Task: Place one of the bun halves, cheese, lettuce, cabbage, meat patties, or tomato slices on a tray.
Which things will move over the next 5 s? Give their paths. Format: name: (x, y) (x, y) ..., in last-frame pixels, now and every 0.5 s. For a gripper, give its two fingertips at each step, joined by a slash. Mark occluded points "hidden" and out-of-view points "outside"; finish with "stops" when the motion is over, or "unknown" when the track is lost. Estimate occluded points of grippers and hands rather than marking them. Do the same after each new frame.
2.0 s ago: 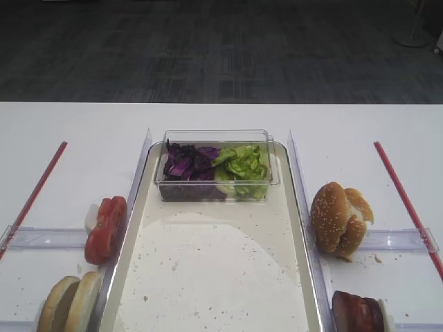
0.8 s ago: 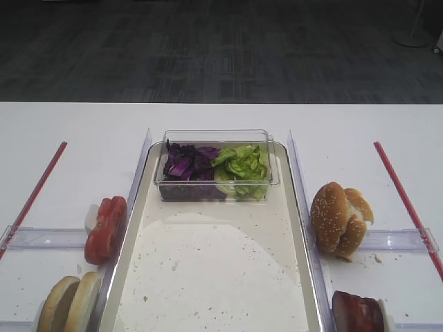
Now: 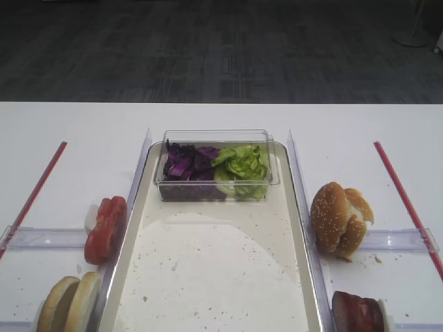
robot's left gripper: outside outside outside outside outside outside outside outside/(42, 319) (30, 314)/(80, 318) (50, 321)/(92, 324) (64, 317)/(103, 319)

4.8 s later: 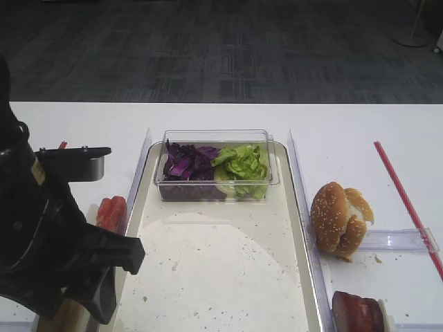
plain bottom bun half: (82, 306) (82, 306) (82, 306) (82, 306) (82, 306) (82, 306) (81, 307) (78, 308) (77, 308) (93, 289) (122, 258)
robot's left gripper: (62, 312)/(102, 314) (68, 317)/(106, 319) (72, 315)/(106, 318) (70, 313)/(101, 316) (69, 310)/(94, 313) (67, 321)/(88, 325) (73, 309)/(90, 312) (70, 312)/(80, 314) (69, 312)/(78, 314) (83, 288)/(92, 290) (118, 235)/(127, 236)

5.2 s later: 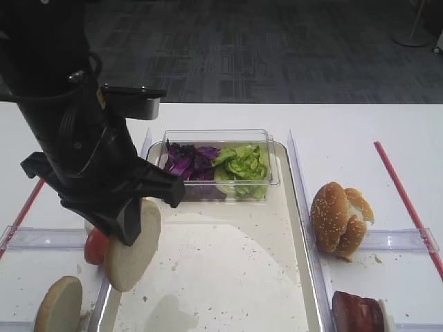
plain bottom bun half: (133, 245) (158, 253) (204, 226) (207, 236) (206, 232) (205, 244) (204, 249) (204, 250) (208, 253) (212, 256) (214, 258)
robot's left gripper: (123, 235)/(131, 237) (146, 242)/(153, 244) (188, 218)/(194, 217) (193, 229)/(198, 229) (192, 223)/(197, 221) (192, 239)/(197, 237) (190, 241)/(196, 238) (190, 241)/(196, 238) (192, 247)/(197, 244) (195, 253)/(200, 250) (196, 253)/(201, 250)

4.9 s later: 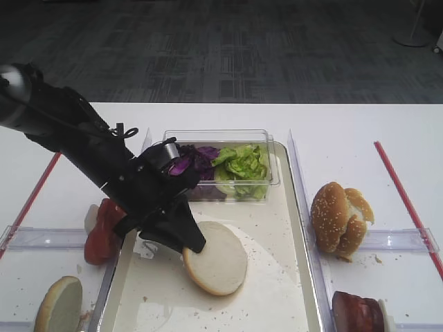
robot's left gripper: (196, 252)/(201, 249) (191, 256)/(204, 248) (183, 260)/(204, 250) (184, 237)/(208, 227) (183, 197)/(209, 187) (140, 155)/(169, 153) (99, 149)/(131, 153) (43, 139)/(76, 143) outside/(20, 135) outside/(10, 113) outside

